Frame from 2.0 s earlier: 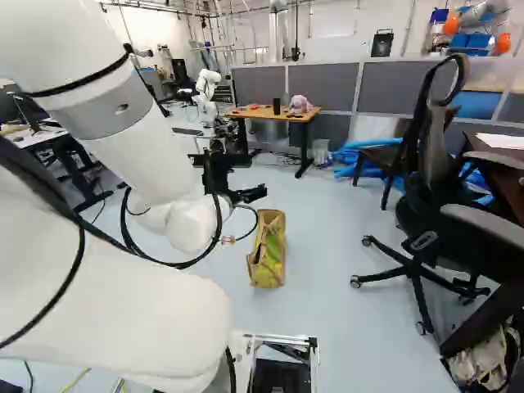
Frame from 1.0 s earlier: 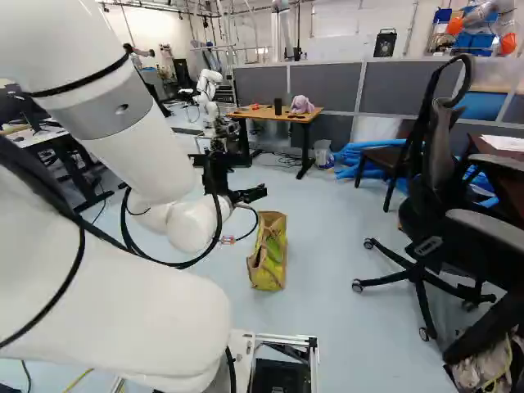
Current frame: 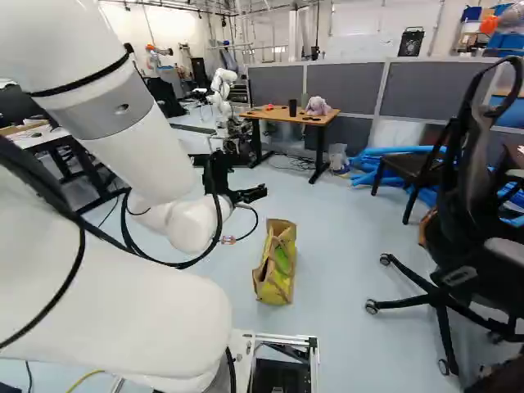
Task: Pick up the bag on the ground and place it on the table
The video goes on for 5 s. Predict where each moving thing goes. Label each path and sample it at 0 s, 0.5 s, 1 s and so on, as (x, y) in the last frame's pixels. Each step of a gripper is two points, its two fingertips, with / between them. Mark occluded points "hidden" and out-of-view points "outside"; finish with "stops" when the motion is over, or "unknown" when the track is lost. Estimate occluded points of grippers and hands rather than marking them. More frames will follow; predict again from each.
tan and yellow tote bag: (276, 263) (276, 270) (276, 277) stops
robot gripper: (191, 157)/(249, 158) (191, 157)/(249, 158) (192, 156)/(249, 157) (197, 156)/(250, 158) (204, 165)/(252, 170) (213, 187)/(257, 194) (222, 209)/(262, 217) (227, 228)/(264, 236) (229, 237)/(262, 245) (233, 241)/(265, 249) (239, 243)/(270, 250)

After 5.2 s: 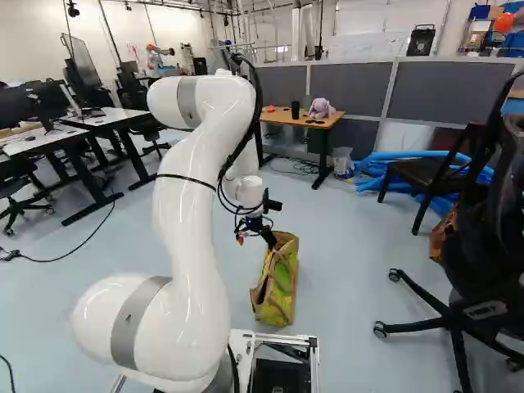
robot gripper: (241, 244)/(272, 251) (244, 245)/(275, 252) (248, 247)/(277, 253) (252, 248)/(280, 254) (254, 249)/(283, 256) (257, 252)/(284, 259) (258, 256)/(284, 263) (259, 259)/(285, 266) (262, 262)/(283, 268) (265, 264)/(279, 268) (269, 267)/(274, 269)

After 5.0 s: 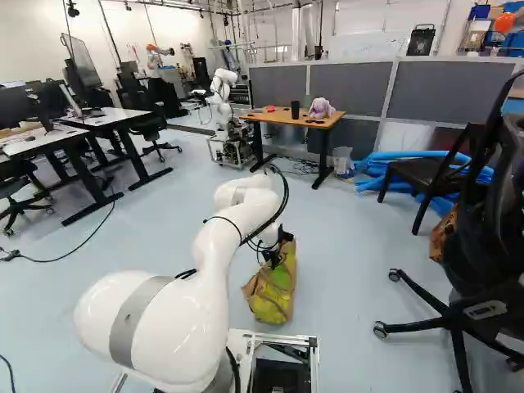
tan and yellow tote bag: (272, 283) (272, 279) (272, 275) (271, 271) (271, 268) (271, 263) (272, 259) (272, 254) (271, 249) (271, 243) (272, 238)
robot gripper: (269, 267)/(274, 269) (269, 263)/(274, 265) (269, 260)/(274, 261) (269, 255)/(274, 257) (269, 251)/(273, 253) (269, 247)/(273, 249) (268, 242)/(273, 244) (268, 238)/(273, 240) (267, 233)/(272, 235) (267, 228)/(272, 230) (266, 223)/(272, 224)

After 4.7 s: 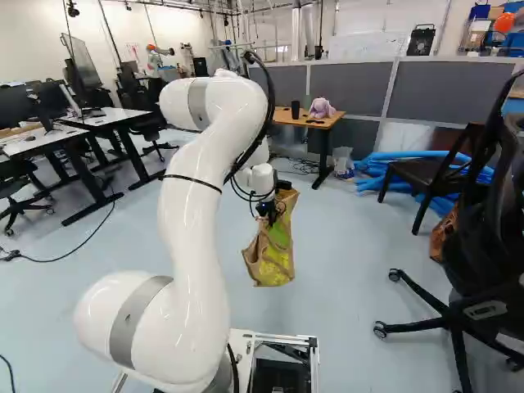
tan and yellow tote bag: (271, 241) (272, 236) (272, 234) (272, 232) (271, 231) (270, 229) (268, 226) (266, 221) (263, 216) (261, 211) (257, 200)
robot gripper: (267, 226)/(272, 228) (266, 220)/(272, 222) (265, 217)/(271, 219) (264, 214)/(270, 216) (263, 210)/(269, 212) (262, 205)/(269, 207) (261, 198)/(267, 200) (259, 191)/(266, 193) (258, 183)/(265, 185) (256, 175)/(263, 177) (253, 164)/(260, 166)

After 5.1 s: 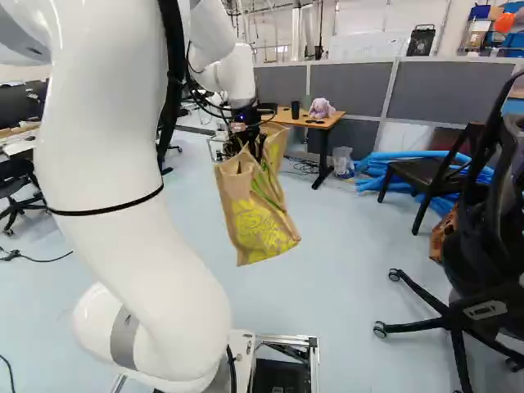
tan and yellow tote bag: (256, 198) (253, 186) (250, 173) (247, 160) (244, 148) (242, 137) stops
robot gripper: (252, 162)/(260, 164) (248, 149)/(256, 151) (246, 134)/(254, 136) (243, 121)/(252, 122) (241, 106)/(249, 108) (239, 93)/(247, 94) stops

